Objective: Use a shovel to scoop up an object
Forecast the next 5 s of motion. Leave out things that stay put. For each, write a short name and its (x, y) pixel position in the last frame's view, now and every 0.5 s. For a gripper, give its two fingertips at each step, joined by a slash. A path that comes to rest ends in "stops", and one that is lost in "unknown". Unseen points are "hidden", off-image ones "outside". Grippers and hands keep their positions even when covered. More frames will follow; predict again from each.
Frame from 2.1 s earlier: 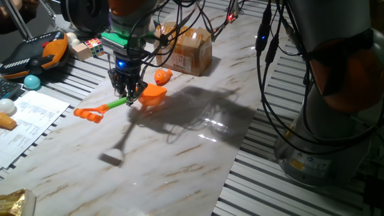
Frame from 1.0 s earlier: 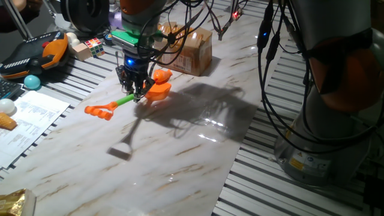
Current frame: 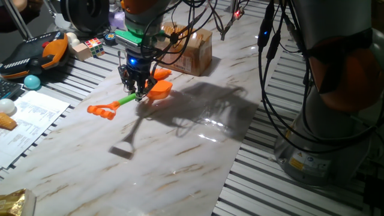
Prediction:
orange and green toy shovel: (133, 97) (133, 98) (133, 98) (133, 98) (133, 98) (134, 98) (134, 98) (135, 97) (137, 93) (138, 91) (139, 89)
gripper: (134, 99)/(138, 102) (134, 100)/(138, 102) (134, 100)/(138, 102) (133, 100)/(137, 102) (135, 99)/(139, 101) (135, 100)/(139, 102) (135, 100)/(139, 101) (135, 99)/(140, 101) (137, 95)/(142, 97) (138, 92)/(142, 94) (140, 89)/(144, 91)

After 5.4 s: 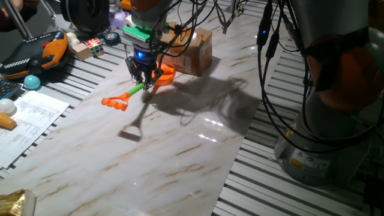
orange and green toy shovel: (140, 88) (136, 91) (133, 93) (132, 92) (131, 92) (130, 91) (129, 94) (128, 98) (129, 101) (130, 104) (130, 106)
small orange toy fish: (164, 71) (162, 70) (159, 67) (157, 65) (155, 63) (154, 61) (150, 64) (146, 69) (143, 73) (142, 76) (143, 78)
gripper: (142, 89)/(146, 91) (139, 92)/(144, 94) (135, 94)/(139, 96) (134, 93)/(139, 95) (134, 89)/(138, 91) (134, 89)/(138, 91) (130, 96)/(135, 97) (129, 100)/(133, 101) (128, 103)/(133, 103) (129, 106)/(134, 106) (129, 108)/(134, 109)

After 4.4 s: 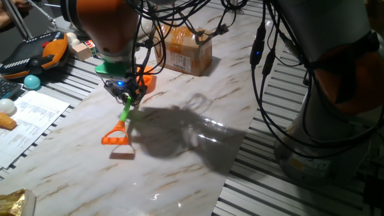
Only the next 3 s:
orange and green toy shovel: (130, 104) (130, 105) (131, 107) (131, 113) stops
small orange toy fish: (142, 76) (143, 77) (143, 79) (141, 80) (139, 81) stops
gripper: (129, 105)/(133, 106) (129, 108)/(134, 108) (129, 109)/(134, 110) (128, 110)/(136, 111) (129, 102)/(136, 103) (137, 89)/(137, 89) (141, 84)/(141, 84)

